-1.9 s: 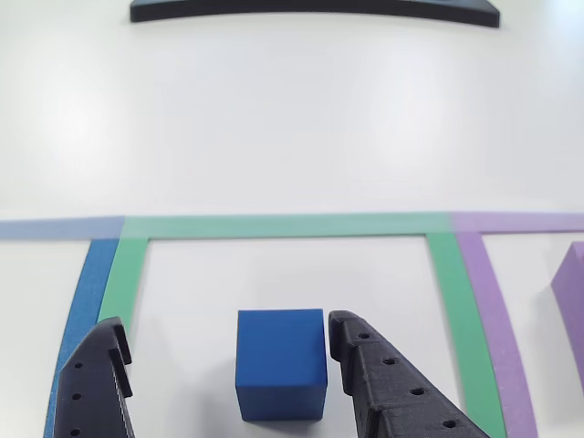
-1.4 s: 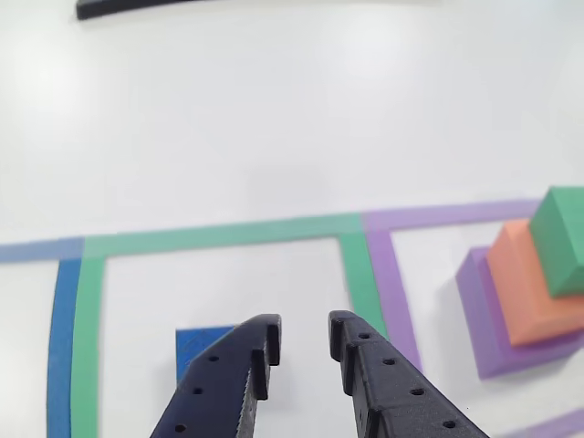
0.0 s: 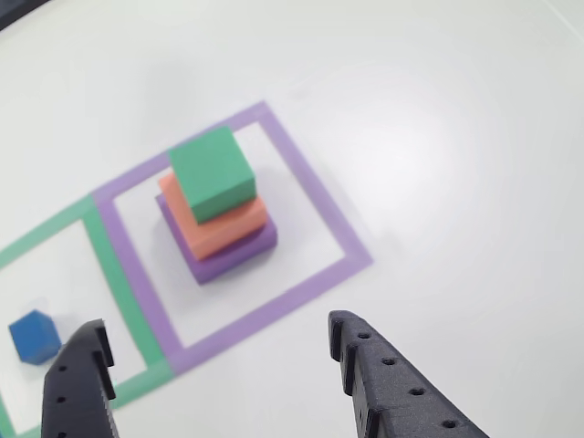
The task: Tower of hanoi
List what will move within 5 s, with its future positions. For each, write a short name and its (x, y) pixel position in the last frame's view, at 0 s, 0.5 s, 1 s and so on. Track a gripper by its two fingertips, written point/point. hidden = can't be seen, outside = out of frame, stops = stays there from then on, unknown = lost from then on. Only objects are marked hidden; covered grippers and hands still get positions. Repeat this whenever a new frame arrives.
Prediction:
small blue cube: (35, 337) hidden hidden hidden hidden hidden hidden hidden hidden hidden (207, 318)
green cube: (213, 174) (192, 252) (184, 289) (183, 300) (203, 329) (232, 349) (254, 358) (266, 350) (269, 347) stops
orange block: (213, 210) (195, 293) (188, 337) (188, 354) (206, 384) (230, 400) (248, 407) (254, 406) (279, 413) (287, 369) (387, 263)
black robot gripper: (99, 322)/(335, 314) (41, 336)/(335, 314) (15, 343)/(335, 314) (11, 345)/(335, 314) (9, 345)/(335, 314) (50, 334)/(335, 314) (117, 322)/(335, 314) (187, 315)/(336, 314) (194, 314)/(337, 314) stops

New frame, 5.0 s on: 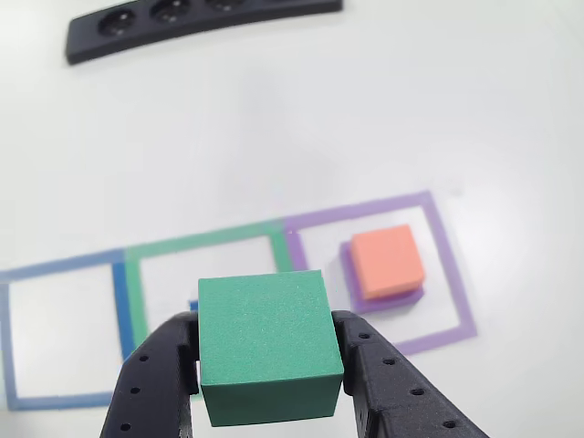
small blue cube: (207, 318) (355, 308) (415, 320) (511, 399) (572, 423) hidden hidden hidden hidden hidden hidden
green cube: (269, 347) (269, 347) (269, 347) (269, 347) (269, 347) (269, 347) (269, 347) (268, 359) (266, 371) (218, 339) (159, 297)
orange block: (387, 263) (521, 308) (577, 312) hidden hidden hidden hidden hidden hidden hidden hidden
black robot gripper: (194, 314)/(337, 314) (194, 314)/(337, 314) (194, 314)/(337, 314) (194, 314)/(337, 314) (194, 314)/(337, 314) (194, 314)/(337, 314) (194, 314)/(337, 314) (156, 317)/(336, 314) (118, 321)/(335, 314) (169, 320)/(335, 314) (242, 319)/(335, 314)

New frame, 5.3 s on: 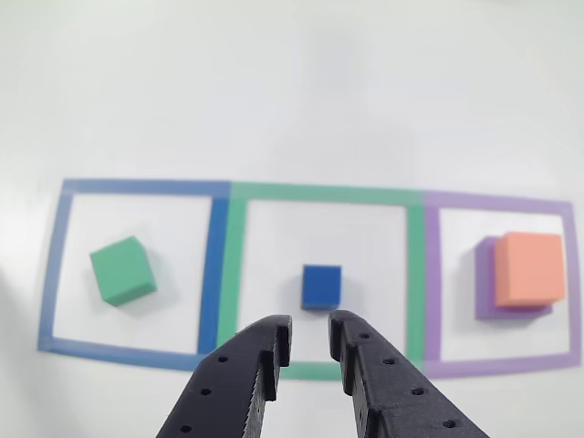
small blue cube: (321, 287) (256, 290) (191, 293) (160, 316) (173, 324) (208, 330) (243, 337) (278, 337) (286, 337) stops
green cube: (123, 271) hidden hidden hidden hidden hidden hidden hidden hidden hidden (147, 244)
orange block: (529, 269) (504, 240) (478, 211) (490, 215) (538, 220) (565, 219) (581, 219) hidden hidden hidden (520, 260)
black robot gripper: (287, 318)/(335, 314) (211, 319)/(335, 314) (136, 319)/(335, 314) (117, 320)/(335, 314) (104, 322)/(335, 314) (103, 322)/(335, 314) (125, 319)/(335, 314) (212, 315)/(337, 314) (232, 314)/(338, 314) stops

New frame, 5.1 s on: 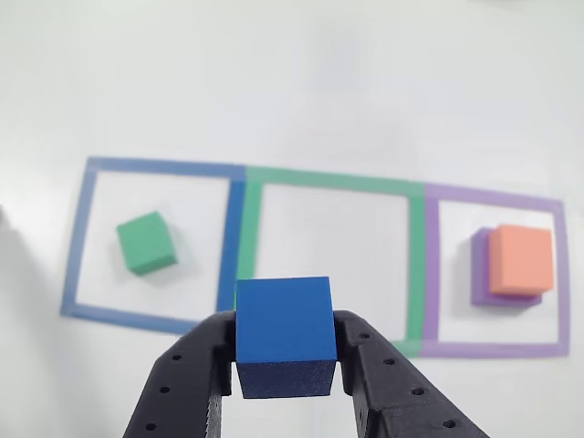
small blue cube: (286, 337) (286, 337) (286, 337) (286, 337) (286, 337) (286, 337) (286, 337) (285, 347) (242, 412) (145, 324) (95, 307)
green cube: (147, 244) (258, 236) (291, 260) (292, 336) (285, 392) (277, 377) (279, 374) (279, 387) (245, 426) (154, 334) (106, 316)
orange block: (520, 260) (564, 314) hidden hidden hidden hidden hidden hidden hidden (557, 317) (437, 251)
black robot gripper: (232, 314)/(338, 314) (232, 314)/(338, 314) (232, 314)/(338, 314) (232, 314)/(338, 314) (232, 314)/(338, 314) (232, 314)/(338, 314) (232, 314)/(338, 314) (161, 317)/(336, 314) (227, 316)/(335, 314) (279, 318)/(335, 314) (287, 318)/(335, 314)

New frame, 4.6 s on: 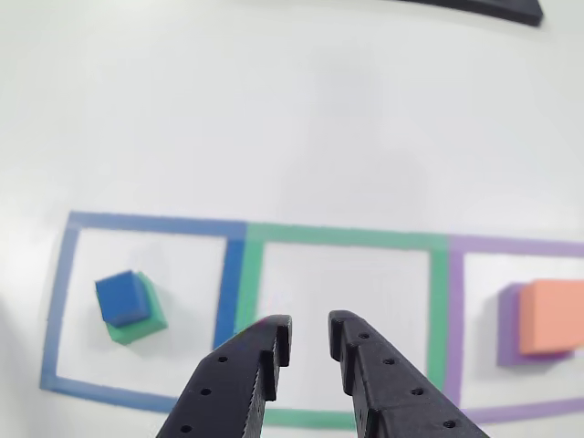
small blue cube: (123, 298) (88, 309) hidden hidden hidden hidden hidden hidden hidden hidden hidden
green cube: (133, 308) (99, 318) (0, 370) hidden hidden hidden hidden hidden hidden hidden hidden
orange block: (557, 317) (407, 235) (257, 204) (193, 255) (166, 296) (143, 310) (154, 322) (166, 334) (187, 340) (215, 338) (236, 330)
black robot gripper: (287, 318)/(335, 314) (287, 318)/(335, 314) (195, 314)/(335, 314) (56, 330)/(335, 314) (15, 343)/(335, 314) (4, 347)/(335, 314) (10, 345)/(335, 314) (16, 343)/(335, 314) (32, 338)/(335, 314) (80, 326)/(335, 314) (128, 319)/(337, 314)

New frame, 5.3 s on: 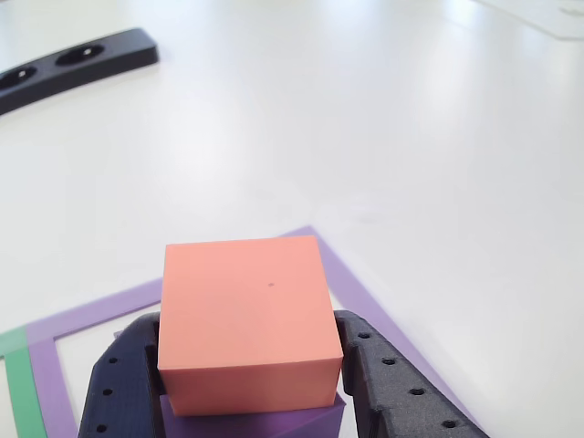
small blue cube: hidden hidden hidden hidden (79, 246) (20, 295) (0, 316) hidden hidden hidden hidden
green cube: hidden hidden (2, 399) (35, 346) (89, 258) (31, 306) (5, 325) hidden hidden hidden hidden

